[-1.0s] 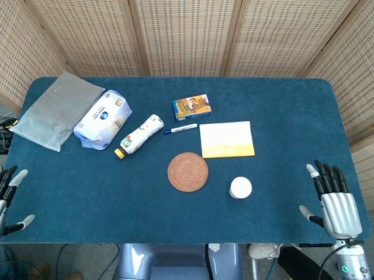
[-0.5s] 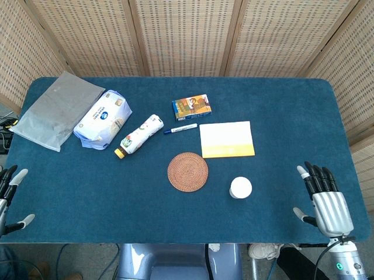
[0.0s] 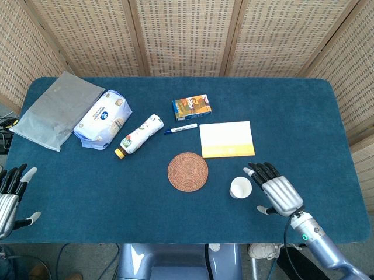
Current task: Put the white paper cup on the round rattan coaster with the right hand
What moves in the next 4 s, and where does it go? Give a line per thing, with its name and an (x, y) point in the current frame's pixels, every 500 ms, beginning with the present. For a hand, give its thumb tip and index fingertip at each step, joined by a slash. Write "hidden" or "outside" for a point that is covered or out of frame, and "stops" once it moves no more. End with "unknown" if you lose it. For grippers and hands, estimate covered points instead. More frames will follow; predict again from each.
white paper cup: (241, 188) (241, 188) (235, 188) (220, 181) (199, 173) (188, 168) stops
right robot hand: (258, 207)/(244, 169) (244, 204)/(230, 171) (234, 197)/(225, 177) (217, 188)/(211, 171) (197, 179)/(192, 163) (189, 178)/(178, 152) (213, 182)/(202, 147) (254, 185)/(247, 149) (295, 188)/(293, 150)

